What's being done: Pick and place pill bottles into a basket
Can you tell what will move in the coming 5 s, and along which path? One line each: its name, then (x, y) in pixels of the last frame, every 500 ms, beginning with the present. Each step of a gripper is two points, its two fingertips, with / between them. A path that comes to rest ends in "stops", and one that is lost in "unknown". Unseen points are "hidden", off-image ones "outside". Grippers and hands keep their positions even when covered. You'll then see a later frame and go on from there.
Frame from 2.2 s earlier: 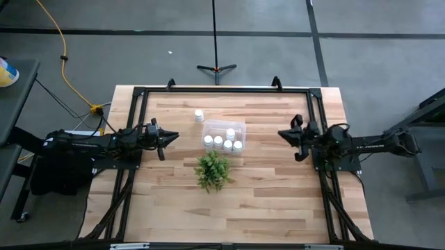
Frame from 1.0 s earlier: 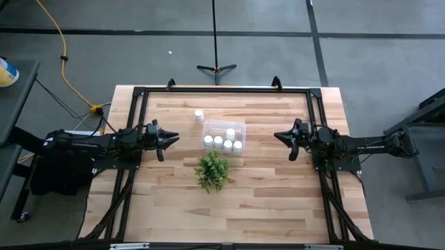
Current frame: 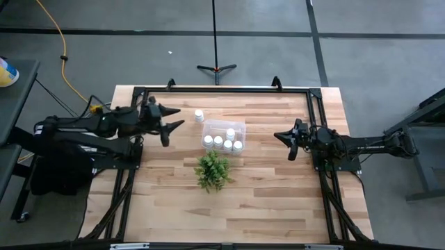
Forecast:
robot's left gripper: (180, 109)/(184, 120) (190, 112)/(195, 122) (197, 108)/(202, 115) (196, 103)/(204, 115) (199, 106)/(205, 118) (197, 105)/(204, 117) (199, 107)/(205, 119) (198, 106)/(204, 118) (198, 107)/(204, 118) stops

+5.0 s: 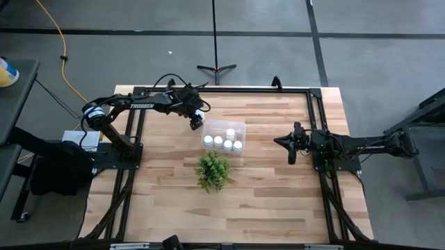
white pill bottle: (199, 116) (200, 115) (201, 114) (204, 109) (212, 112) (221, 115) (221, 119) (219, 124) (217, 128) (220, 131) (219, 132)
robot's left gripper: (198, 110)/(203, 119) (200, 109)/(204, 118) (200, 109)/(204, 116) (203, 105)/(207, 111) (212, 100)/(215, 106) (221, 107)/(224, 114) (225, 114)/(227, 122) (221, 119)/(222, 128) (219, 123)/(220, 131) (221, 126)/(222, 134) (221, 125)/(222, 135)

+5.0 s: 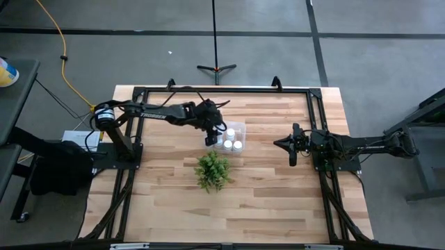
robot's left gripper: (221, 125)/(222, 135) (232, 100)/(233, 107) (214, 118)/(214, 120) (183, 128)/(183, 129) (180, 135)/(180, 136) (178, 139)/(178, 141) (175, 140)/(175, 142) stops

